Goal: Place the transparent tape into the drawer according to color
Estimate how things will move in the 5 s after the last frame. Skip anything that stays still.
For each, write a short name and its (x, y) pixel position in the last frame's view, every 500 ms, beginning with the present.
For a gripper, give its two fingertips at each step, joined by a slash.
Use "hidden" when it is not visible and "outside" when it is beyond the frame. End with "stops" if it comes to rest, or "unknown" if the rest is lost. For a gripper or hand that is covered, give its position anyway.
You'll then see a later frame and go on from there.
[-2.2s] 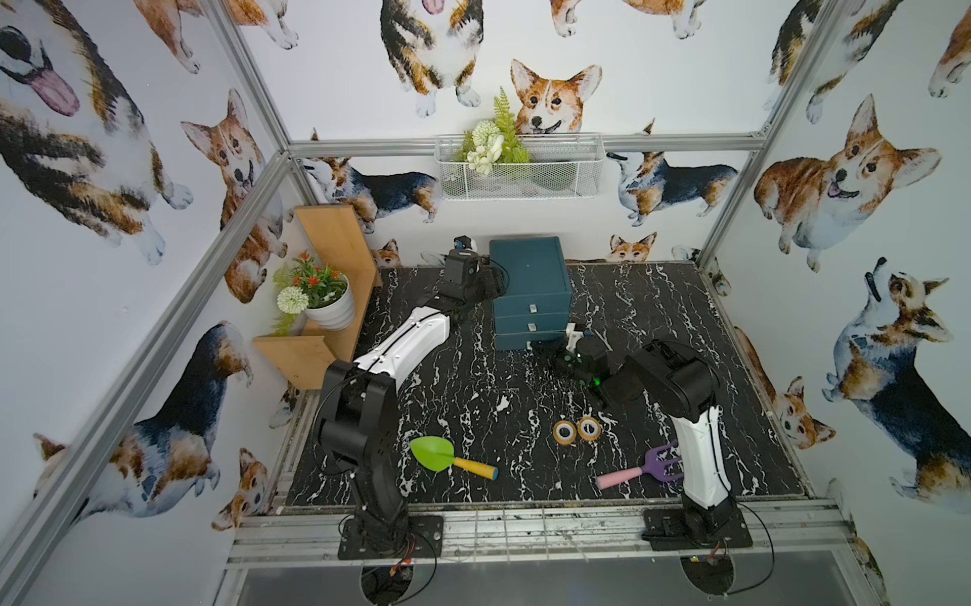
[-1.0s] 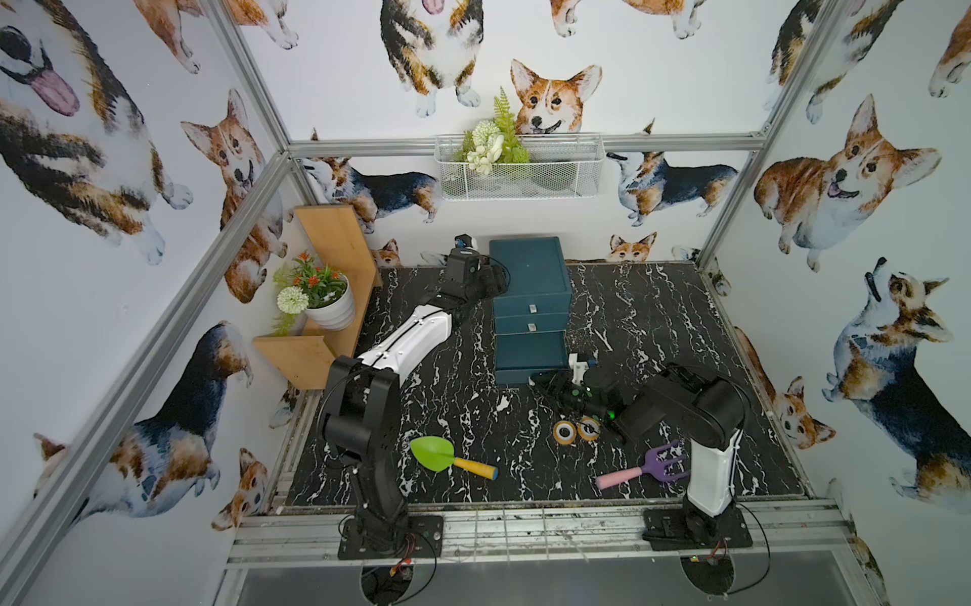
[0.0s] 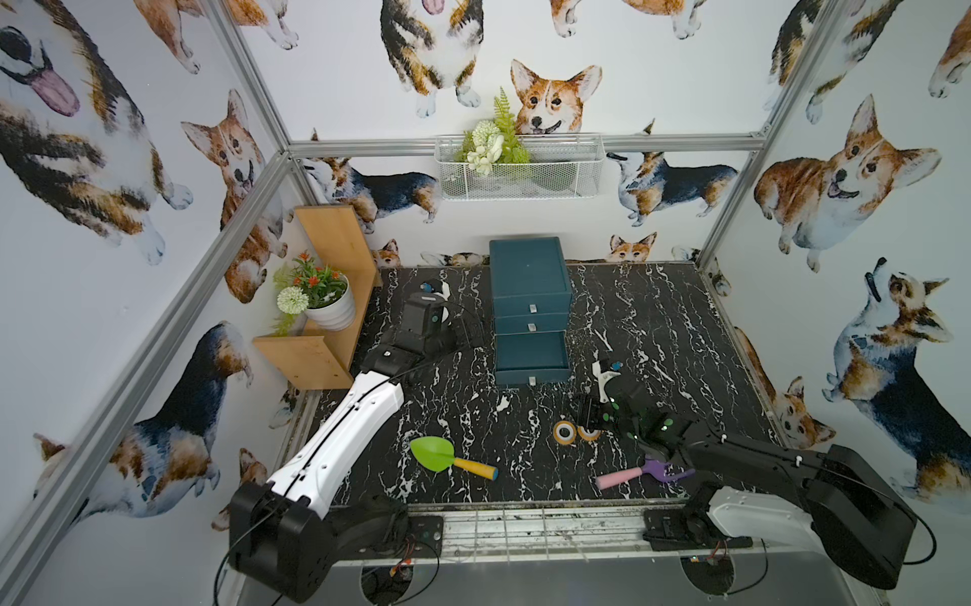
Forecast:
left gripper: (466, 324)/(466, 342) (460, 340)/(460, 358) stops
right gripper: (577, 421)/(581, 398) (582, 442)/(584, 418) stops

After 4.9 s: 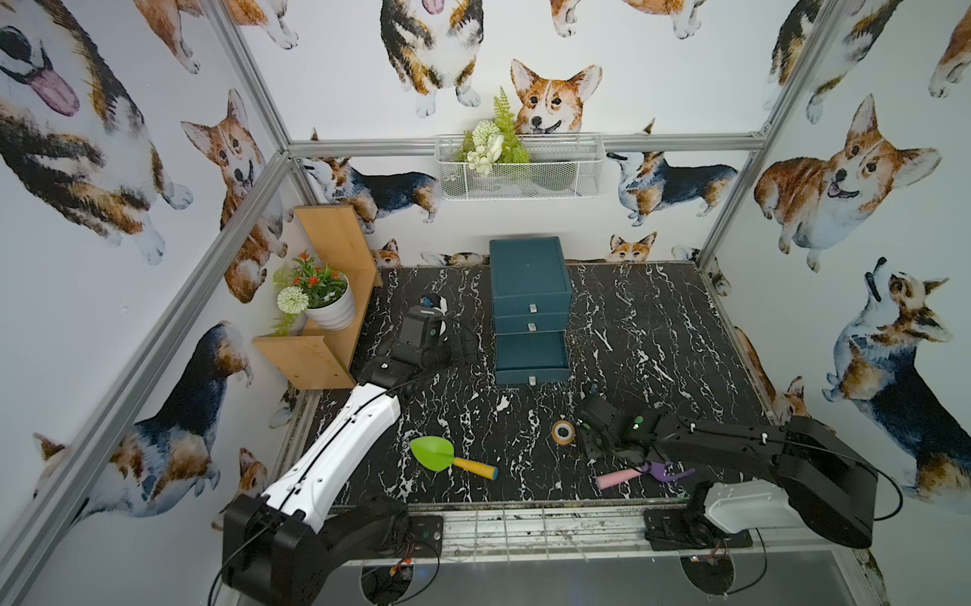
left gripper: (464, 344)/(464, 362) (464, 344)/(464, 362) (465, 344)/(465, 362) (467, 344)/(467, 362) (515, 355)/(511, 380) (568, 415)/(547, 419) (575, 444)/(554, 429) (573, 444)/(555, 430) (564, 430)/(551, 420) (548, 385)/(535, 375) (536, 364)/(521, 356)
right gripper: (584, 444)/(583, 426) (572, 415)/(570, 397) (547, 375)/(544, 357) (543, 372)/(540, 350) (566, 383)/(564, 359) (606, 386)/(603, 360) (620, 383)/(617, 356) stops

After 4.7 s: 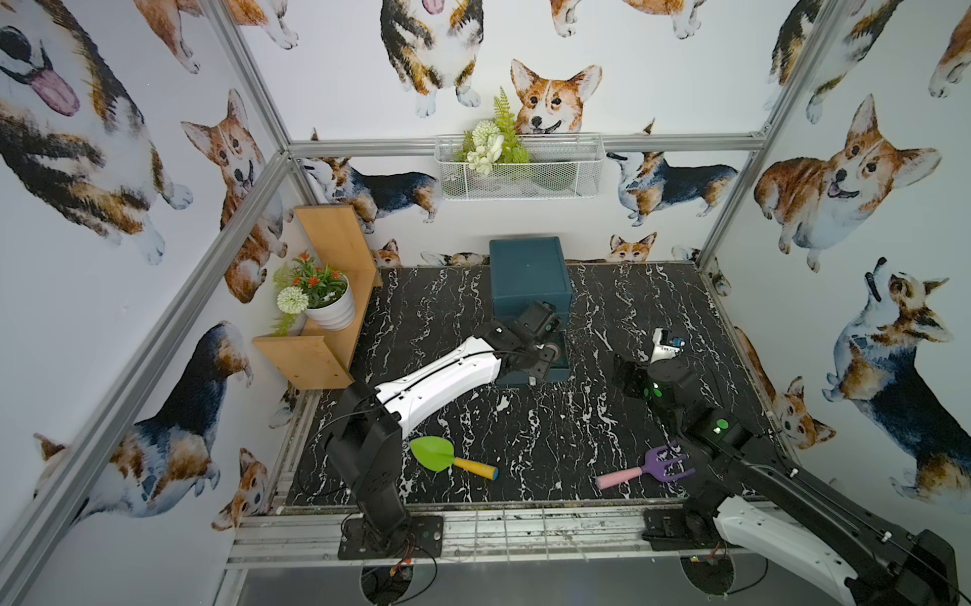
yellowish transparent tape roll: hidden hidden hidden (517, 365) (517, 365) (517, 365) (517, 365) (517, 365) (517, 365) (517, 355) (517, 342)
left gripper: (543, 370)/(529, 361) (532, 361)/(517, 353) (534, 368)/(510, 360) (538, 357)/(511, 351) (528, 384)/(518, 409) (486, 372)/(480, 399) (509, 319)/(507, 342) (513, 298)/(510, 317) (512, 285)/(509, 302) stops
right gripper: (619, 383)/(616, 356) (618, 383)/(615, 356) (613, 383)/(612, 356) (609, 383)/(607, 356) (592, 397)/(590, 370) (580, 410)/(579, 384) (571, 415)/(571, 391) (561, 413)/(560, 390) (550, 410)/(548, 390) (539, 392)/(537, 376) (527, 370)/(526, 357)

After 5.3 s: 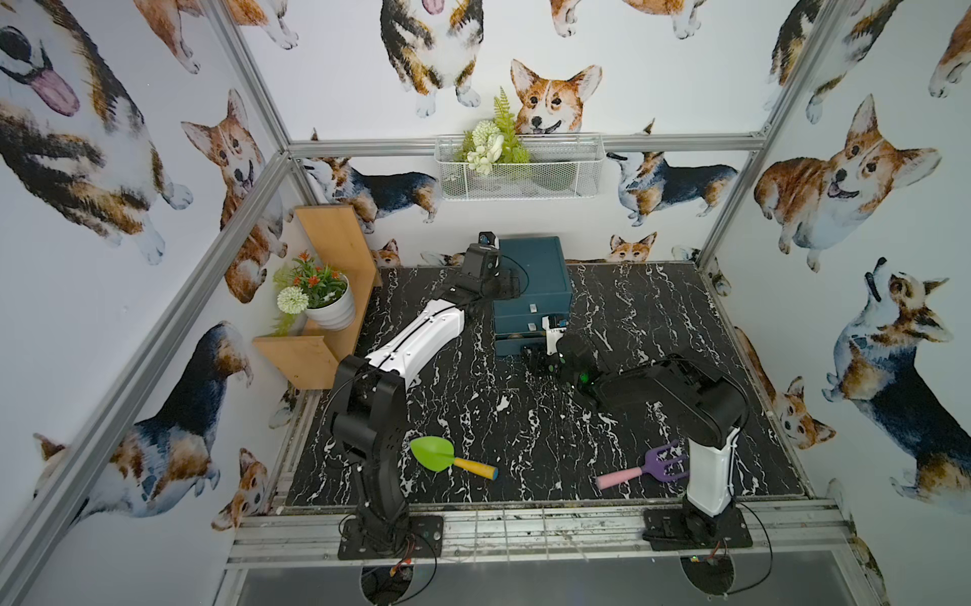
left gripper: (511, 282)/(508, 298) (513, 280)/(510, 297) (508, 286)/(505, 305) (485, 318)/(482, 339) (467, 328)/(462, 347) (442, 344)/(412, 355) (433, 365)/(378, 370) stops
right gripper: (525, 362)/(523, 350) (519, 355)/(516, 341) (528, 383)/(526, 365) (569, 395)/(570, 371) (597, 381)/(601, 356) (609, 375)/(615, 349) (615, 369)/(626, 344) (632, 362)/(646, 341) (644, 365)/(662, 345) (646, 373)/(667, 353) (646, 374)/(668, 355)

